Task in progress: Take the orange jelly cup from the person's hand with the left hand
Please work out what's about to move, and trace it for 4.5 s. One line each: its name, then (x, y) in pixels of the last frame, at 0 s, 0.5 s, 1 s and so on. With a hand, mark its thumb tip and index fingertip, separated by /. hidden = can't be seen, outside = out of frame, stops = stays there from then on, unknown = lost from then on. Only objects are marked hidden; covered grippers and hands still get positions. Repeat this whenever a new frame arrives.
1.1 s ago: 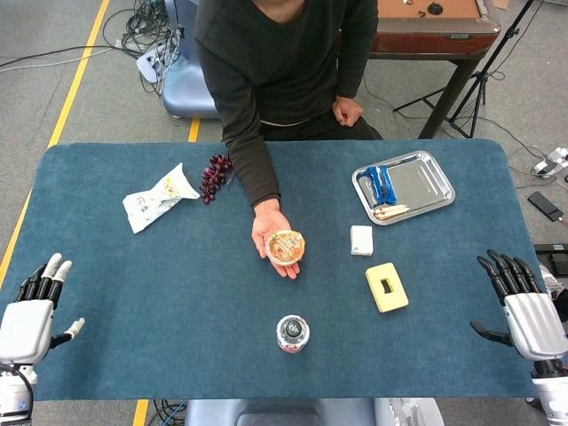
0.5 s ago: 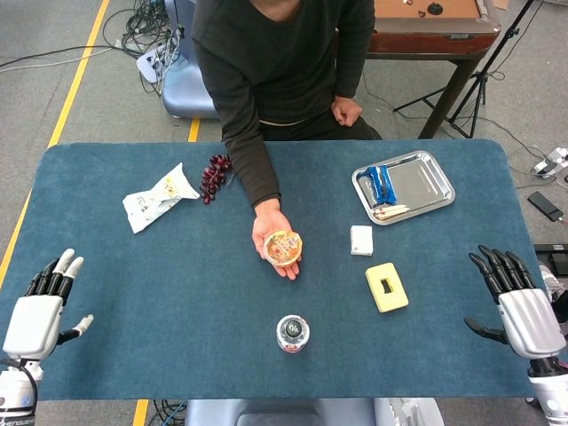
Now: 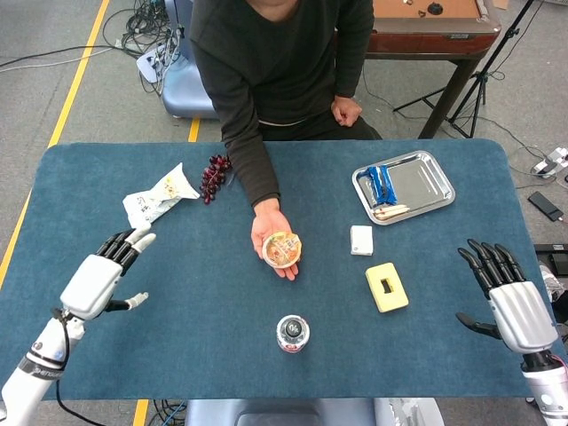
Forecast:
orange jelly cup: (281, 250) (283, 248) (286, 248) (287, 248) (288, 247) (285, 245) (223, 233) (199, 248) (203, 252) (201, 254)
left robot hand: (146, 295)/(154, 236) (217, 282)/(248, 231) (258, 280)/(300, 236) (276, 271)/(316, 231) (279, 271)/(312, 237) (276, 264)/(302, 233) (221, 255)/(242, 219) (196, 269)/(215, 234) (199, 271)/(223, 225) (157, 261)/(162, 205)

